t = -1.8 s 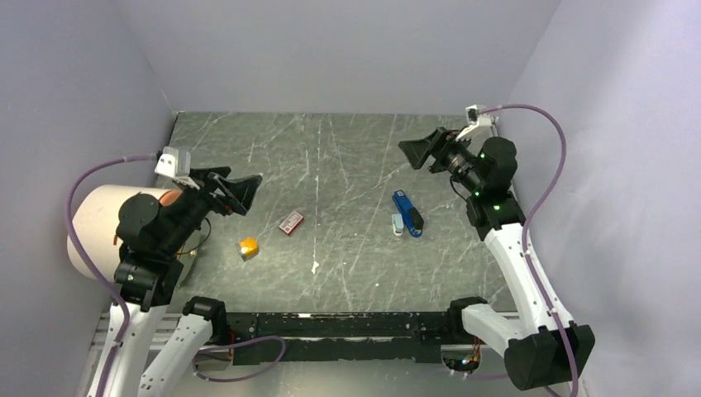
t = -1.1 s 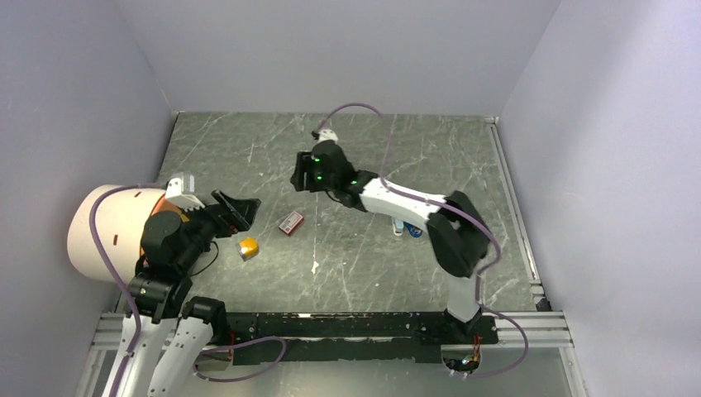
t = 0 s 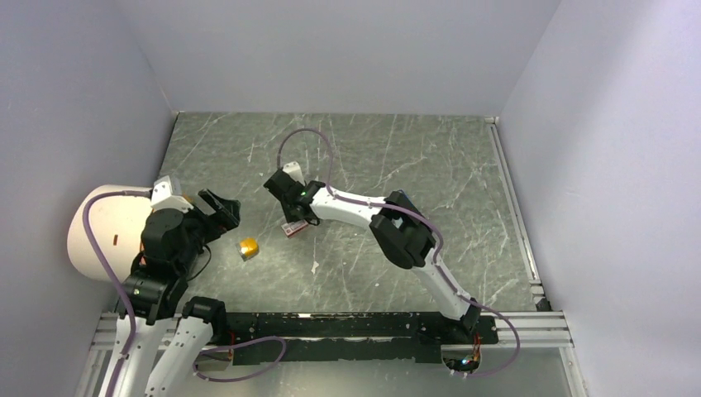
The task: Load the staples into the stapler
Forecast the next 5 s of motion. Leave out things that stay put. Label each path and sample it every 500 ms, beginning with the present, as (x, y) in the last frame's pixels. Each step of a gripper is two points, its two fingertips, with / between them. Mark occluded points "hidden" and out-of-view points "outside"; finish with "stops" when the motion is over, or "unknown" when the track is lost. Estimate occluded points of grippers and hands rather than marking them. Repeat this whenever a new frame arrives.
red and white staple box sleeve: (295, 227) (296, 234) (296, 236) (296, 236) (308, 232) (317, 230) stops
robot's left gripper: (209, 215)/(237, 201) (224, 221)/(251, 208) (209, 218)/(234, 201) (209, 221)/(233, 202) (223, 224)/(246, 206) (254, 226)/(274, 212) (280, 229)/(290, 221) (305, 225)/(310, 221) (307, 227)/(311, 224) stops
robot's right gripper: (294, 215)/(304, 212) (314, 232)/(325, 227) (290, 231)/(307, 217) (290, 245)/(300, 231) (300, 239)/(305, 230) (321, 241)/(328, 223) (321, 238)/(326, 224) (321, 239)/(323, 225) (321, 240)/(322, 225) (316, 238)/(318, 227) (314, 237)/(315, 227)

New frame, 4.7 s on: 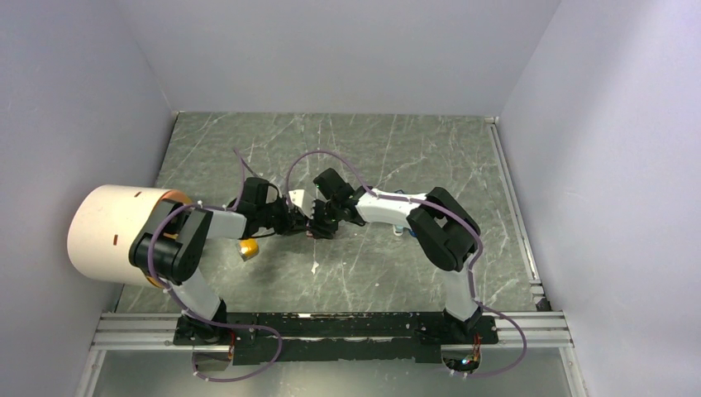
robot's right gripper: (314, 237)/(315, 227) (312, 237)/(314, 224) (319, 213)/(328, 199) (325, 217)/(337, 203) (320, 242)/(324, 224) (320, 235)/(322, 225) (321, 235)/(322, 226) (320, 234)/(322, 225) (327, 235)/(330, 217) (333, 240)/(334, 223) (332, 238)/(334, 223)

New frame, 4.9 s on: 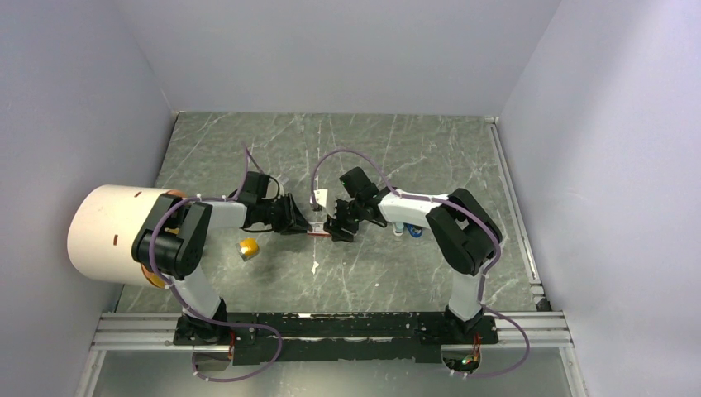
red and white staple box sleeve: (319, 228) (319, 228) (319, 228) (319, 228) (319, 228) (319, 228) (316, 227) (313, 227) (305, 226) stops
robot's left gripper: (307, 231)/(311, 229) (308, 231)/(311, 230) (308, 230)/(309, 229) (306, 230)/(306, 230) (303, 228)/(308, 226) (308, 230)/(312, 228) (311, 229)/(311, 229) (304, 227)/(304, 227) (278, 221)/(296, 217) (272, 219)/(291, 213) (279, 223)/(296, 215)
robot's right gripper: (333, 239)/(334, 223) (332, 236)/(333, 225) (333, 235)/(333, 225) (333, 235)/(333, 225) (332, 235)/(333, 225) (332, 235)/(333, 225) (333, 235)/(333, 225) (334, 234)/(335, 224) (333, 236)/(336, 218) (315, 196)/(332, 190) (323, 223)/(337, 220)

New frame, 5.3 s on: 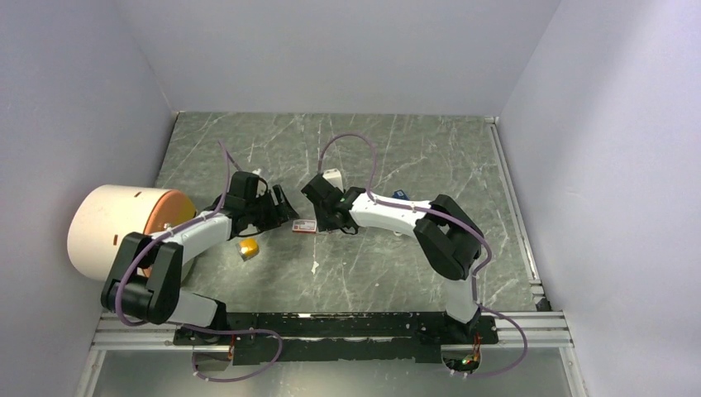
red and white staple box sleeve: (305, 226) (305, 226) (305, 226) (305, 226) (305, 226) (305, 226) (305, 226) (305, 226) hidden hidden (311, 198)
inner tray of staples: (319, 227) (319, 227) (319, 227) (322, 227) (329, 228) (339, 229) stops
robot's left gripper: (281, 224)/(298, 217) (285, 223)/(298, 217) (290, 227)/(298, 223) (295, 227)/(297, 227) (295, 227)/(296, 227) (288, 226)/(295, 224) (289, 223)/(301, 220) (301, 239)/(309, 239) (309, 215)/(318, 215) (308, 218)/(317, 217) (303, 220)/(312, 219)
robot's right gripper: (325, 225)/(338, 222) (331, 224)/(338, 223) (333, 226)/(335, 225) (335, 226)/(336, 225) (344, 225)/(344, 225) (355, 228)/(362, 227) (345, 214)/(355, 212) (344, 212)/(352, 211) (349, 208)/(357, 207) (350, 219)/(354, 219) (351, 222)/(353, 222)

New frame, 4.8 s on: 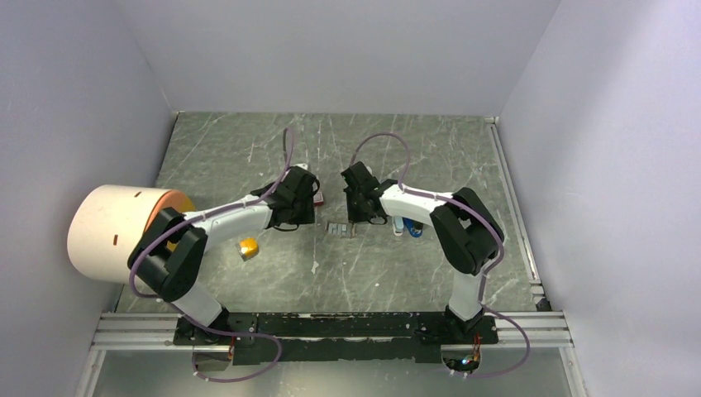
small light blue and white stapler: (396, 224) (396, 224) (396, 224) (396, 224) (396, 224) (392, 223) (372, 217) (357, 214) (355, 214) (359, 212) (360, 218)
robot's left gripper: (304, 219)/(313, 218) (300, 222)/(309, 221) (290, 214)/(300, 212) (284, 213)/(305, 210) (291, 217)/(318, 216) (326, 224)/(346, 226) (340, 244)/(352, 243) (345, 228)/(354, 227) (344, 224)/(352, 224) (352, 218)/(355, 219) (351, 226)/(353, 227)
robot's right gripper: (350, 220)/(353, 220) (348, 233)/(350, 233) (343, 237)/(348, 236) (379, 211)/(397, 212) (388, 226)/(405, 226) (387, 228)/(394, 228) (367, 222)/(372, 224) (356, 218)/(360, 221) (355, 219)/(359, 223) (357, 219)/(362, 222) (363, 222)/(368, 225)

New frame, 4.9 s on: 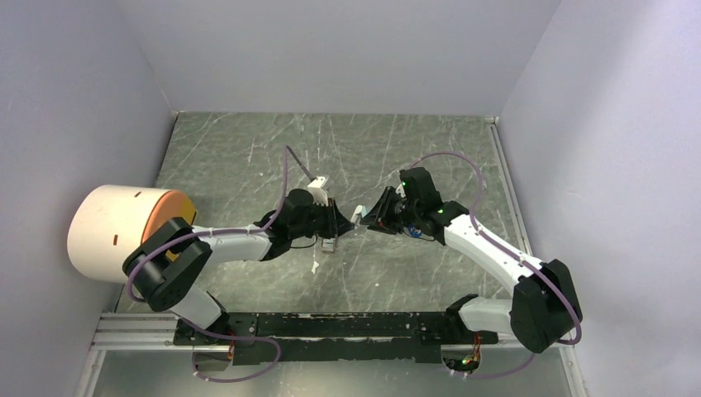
small light blue and white stapler: (359, 217) (363, 220) (367, 222) (377, 221) (378, 225) (376, 224) (374, 224) (373, 225) (373, 229) stops
robot's left gripper: (351, 226)/(353, 226) (356, 230)/(358, 231) (360, 235)/(362, 235) (362, 242)/(362, 242) (361, 237)/(373, 239) (363, 240)/(374, 240) (365, 237)/(375, 236) (368, 238)/(369, 237) (368, 240)/(369, 240) stops
robot's right gripper: (363, 222)/(367, 225) (370, 222)/(375, 224) (375, 220)/(380, 222) (383, 216)/(388, 219) (381, 222)/(386, 225) (377, 223)/(382, 226) (377, 224)/(382, 227) (380, 223)/(385, 226) (382, 220)/(387, 223) (378, 221)/(390, 227) (372, 228)/(381, 233)

